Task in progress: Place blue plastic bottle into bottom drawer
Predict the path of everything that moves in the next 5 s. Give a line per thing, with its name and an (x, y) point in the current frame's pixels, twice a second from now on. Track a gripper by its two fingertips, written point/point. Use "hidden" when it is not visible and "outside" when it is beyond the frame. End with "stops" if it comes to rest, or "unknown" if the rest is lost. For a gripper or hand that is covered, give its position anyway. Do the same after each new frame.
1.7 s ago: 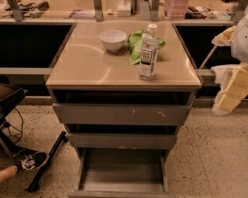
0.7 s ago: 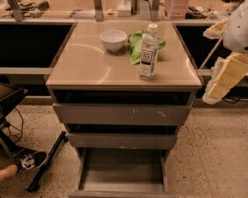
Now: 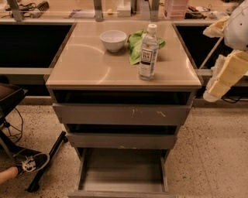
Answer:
clear plastic bottle with white cap: (149, 53) (149, 53) (149, 53) (149, 53) (149, 53) (149, 53) (149, 53) (149, 53) (149, 53) (152, 52) (166, 39)
robot gripper with yellow fingers: (210, 97)/(204, 33) (196, 86)/(192, 32) (181, 74)/(179, 31) (172, 65)/(170, 32) (162, 63)/(162, 36) (152, 62)/(156, 39) (151, 62)/(155, 41) (148, 61)/(153, 44) (146, 58)/(151, 46) (149, 58)/(154, 46) (161, 47)/(167, 31)

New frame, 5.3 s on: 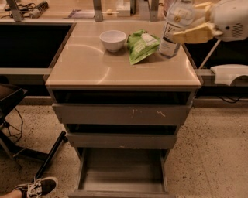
clear plastic bottle with white cap: (177, 26) (182, 26) (178, 40) (172, 67) (165, 108) (162, 121) (160, 125) (160, 141) (165, 159) (167, 163) (164, 166)
robot gripper with yellow fingers: (169, 37)/(177, 16) (174, 38)/(183, 17) (168, 52)/(178, 32) (161, 77)/(172, 60) (156, 113)/(167, 100) (154, 126)/(164, 113) (152, 130)/(162, 117) (152, 146)/(163, 133) (157, 163)/(168, 151) (160, 166)/(170, 156) (157, 169)/(167, 159)

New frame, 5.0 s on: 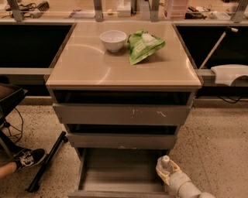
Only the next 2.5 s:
clear plastic bottle with white cap: (164, 166) (157, 169) (150, 171) (145, 173) stops
robot gripper with yellow fingers: (157, 169)/(167, 159) (150, 171)/(161, 163) (144, 173)/(154, 166) (139, 175)/(150, 169) stops

